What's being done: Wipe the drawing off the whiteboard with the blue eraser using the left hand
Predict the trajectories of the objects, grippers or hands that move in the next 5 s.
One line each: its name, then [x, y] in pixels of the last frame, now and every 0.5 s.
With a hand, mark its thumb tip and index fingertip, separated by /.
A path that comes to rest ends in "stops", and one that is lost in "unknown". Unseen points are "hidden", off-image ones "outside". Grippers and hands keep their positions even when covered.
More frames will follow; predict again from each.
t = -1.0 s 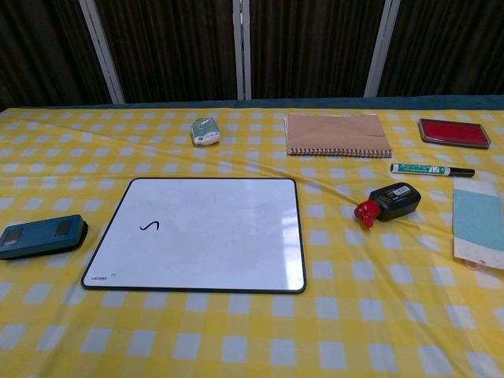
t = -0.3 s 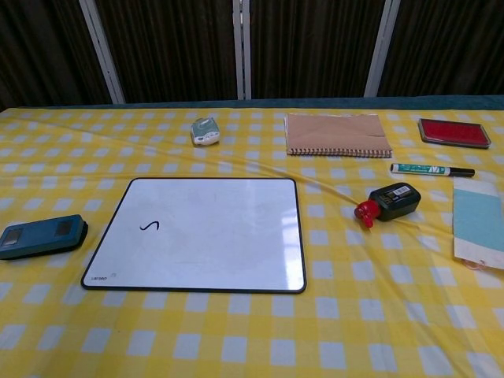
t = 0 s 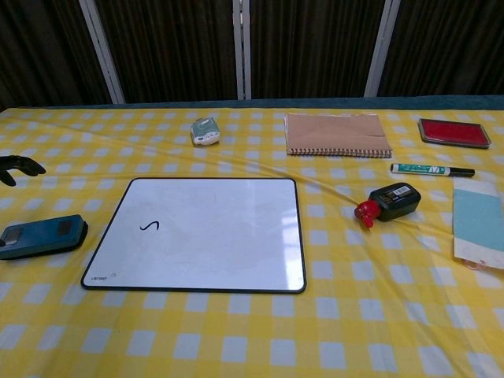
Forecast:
blue whiteboard eraser: [42, 237] [42, 237] [50, 224] [123, 206] [168, 215] [172, 240] [158, 223] [172, 239] [151, 220] [97, 191] [77, 201]
left robot hand: [4, 243]/[44, 172] [31, 250]/[63, 202] [47, 239]/[67, 204] [117, 218]/[140, 189] [164, 229]/[185, 199] [167, 253]/[191, 223] [153, 237]/[175, 208] [168, 255]/[192, 224] [148, 235]/[168, 205] [97, 204]/[114, 175] [65, 204]/[97, 152]

